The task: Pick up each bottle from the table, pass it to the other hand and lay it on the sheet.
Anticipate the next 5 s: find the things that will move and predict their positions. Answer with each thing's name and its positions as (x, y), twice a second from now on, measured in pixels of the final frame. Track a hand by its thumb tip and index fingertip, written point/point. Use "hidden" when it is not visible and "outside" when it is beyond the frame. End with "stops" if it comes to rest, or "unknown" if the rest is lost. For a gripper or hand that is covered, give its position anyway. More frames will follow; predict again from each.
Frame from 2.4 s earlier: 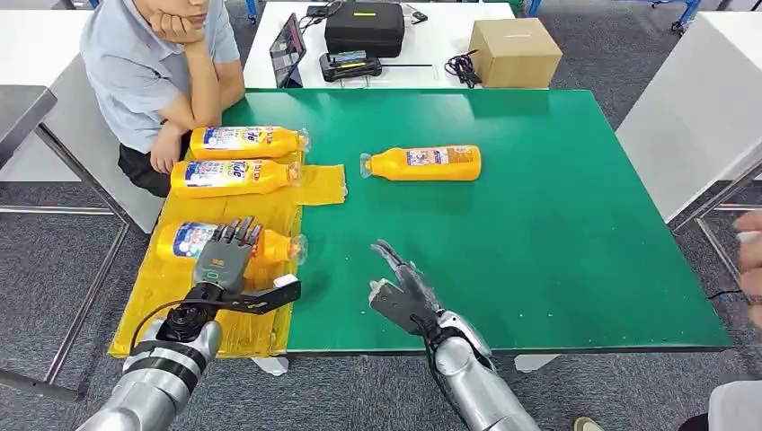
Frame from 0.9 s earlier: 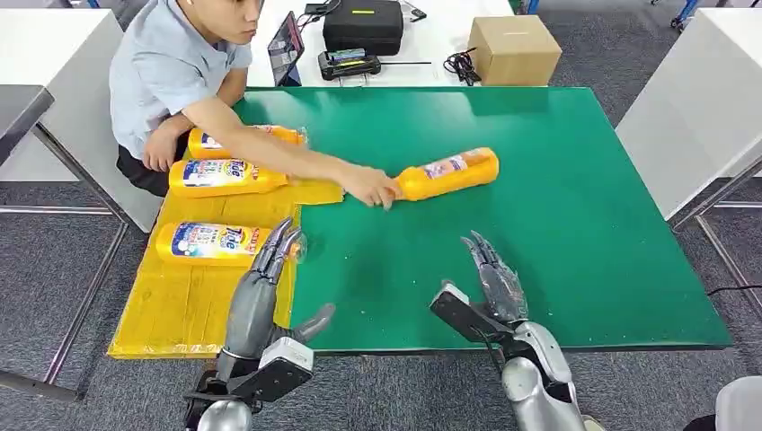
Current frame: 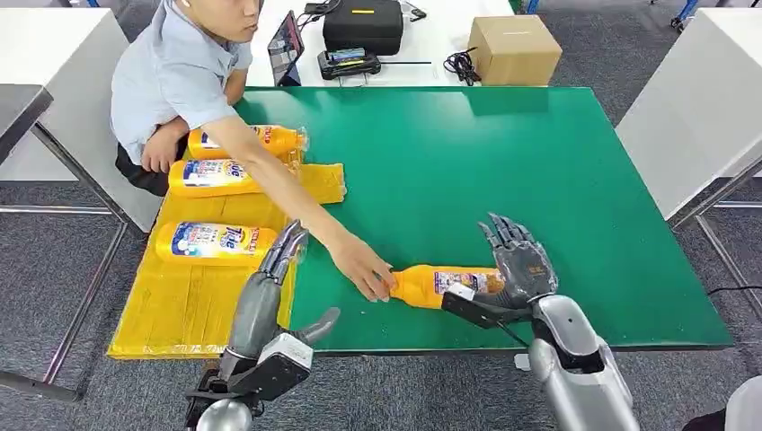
orange detergent bottle: (450, 287) (454, 286) (458, 286) (462, 281) (460, 273) stops
orange detergent bottle: (229, 243) (229, 243) (221, 243) (221, 243) (221, 243) (221, 243) (218, 244) (218, 230) (221, 211) stops
right robot hand: (467, 298)/(480, 223) (467, 295)/(469, 220) (462, 300)/(453, 228) (448, 299)/(428, 228) (451, 299)/(435, 230) (478, 319)/(464, 250) (487, 321)/(470, 255) (479, 319)/(462, 254) (471, 320)/(458, 255) (477, 312)/(469, 247) (477, 305)/(474, 242)
person's right hand: (395, 280)/(389, 298) (376, 257)/(375, 288) (366, 252)/(366, 281) (395, 262)/(397, 286) (396, 267)/(395, 292) (383, 247)/(381, 274) (291, 227)/(284, 263) (233, 208)/(227, 245) (232, 191)/(233, 222) stops

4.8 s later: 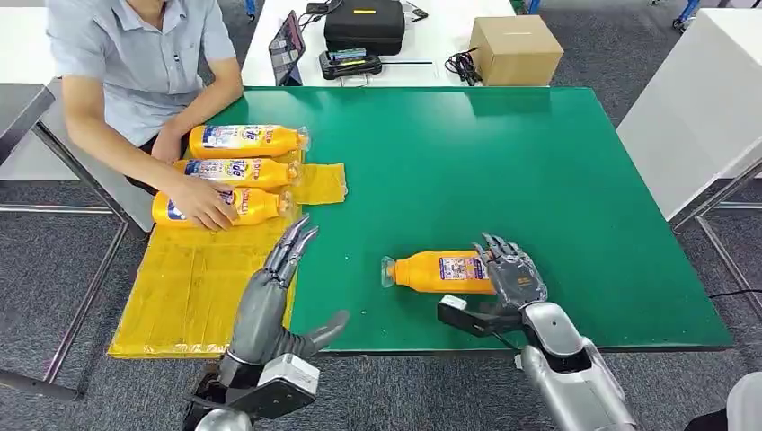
orange detergent bottle: (458, 271) (458, 271) (462, 267) (466, 263) (482, 261) (449, 270) (393, 253) (333, 246) (317, 246) (314, 249) (303, 260)
left robot hand: (348, 313)/(318, 227) (350, 314)/(321, 229) (355, 316)/(327, 229) (360, 317)/(332, 230) (363, 315)/(329, 229) (338, 299)/(298, 226) (343, 302)/(309, 238) (343, 296)/(304, 247) (340, 293)/(300, 247) (338, 290)/(299, 241) (329, 279)/(297, 219)
right robot hand: (477, 307)/(473, 243) (476, 301)/(475, 240) (479, 296)/(483, 242) (482, 292)/(492, 243) (499, 289)/(507, 246) (480, 310)/(480, 258) (425, 297)/(428, 240) (371, 294)/(370, 232) (350, 299)/(354, 240) (346, 302)/(352, 242) (336, 310)/(344, 252)
person's right hand: (232, 188)/(237, 218) (232, 188)/(237, 219) (201, 100)/(190, 113) (170, 12)/(143, 7) (202, 14)/(170, 11) (185, 20)/(151, 17) stops

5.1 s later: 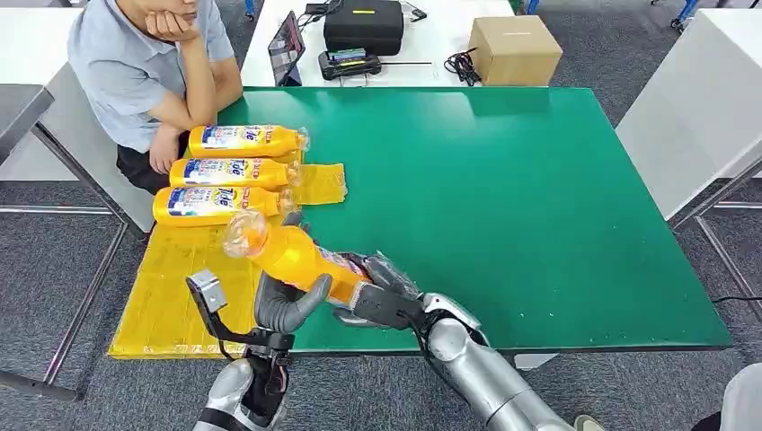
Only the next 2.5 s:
orange detergent bottle: (301, 262) (301, 254) (300, 246) (300, 238) (248, 233) (232, 254)
left robot hand: (327, 277)/(296, 214) (316, 273)/(303, 210) (304, 269)/(310, 206) (293, 264)/(317, 202) (277, 254)/(275, 199) (266, 270)/(262, 225)
right robot hand: (335, 312)/(343, 254) (337, 308)/(350, 254) (339, 304)/(358, 254) (341, 300)/(366, 254) (363, 277)/(358, 236) (370, 282)/(358, 243)
second person's hand: outside outside outside outside (757, 221)/(751, 238) (740, 237)/(726, 251)

